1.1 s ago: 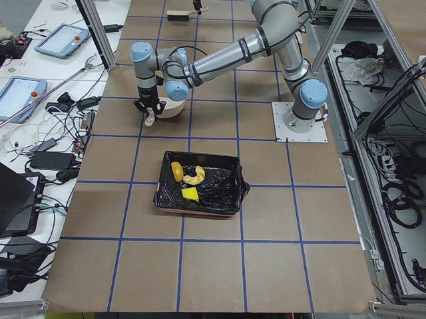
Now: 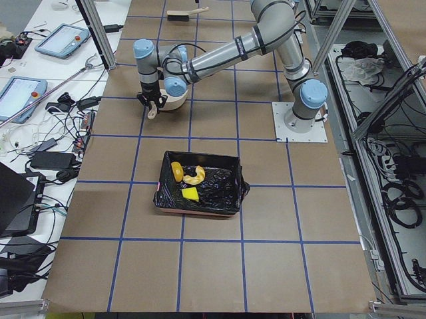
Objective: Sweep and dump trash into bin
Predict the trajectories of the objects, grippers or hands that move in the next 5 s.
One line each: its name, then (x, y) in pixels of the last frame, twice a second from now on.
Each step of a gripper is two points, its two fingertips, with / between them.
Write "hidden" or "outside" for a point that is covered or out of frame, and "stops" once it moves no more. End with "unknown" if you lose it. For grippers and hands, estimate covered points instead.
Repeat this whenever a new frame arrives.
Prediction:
robot's left gripper: (152, 112)/(159, 113) (153, 112)/(159, 113) (153, 112)/(159, 113) (153, 112)/(160, 113) (147, 107)/(164, 109) (148, 85)/(167, 84) (158, 63)/(173, 57) (182, 50)/(188, 37) (205, 48)/(206, 35) (209, 48)/(210, 35) (210, 48)/(211, 35)
robot's right gripper: (198, 4)/outside (199, 0)/outside outside outside outside outside stops

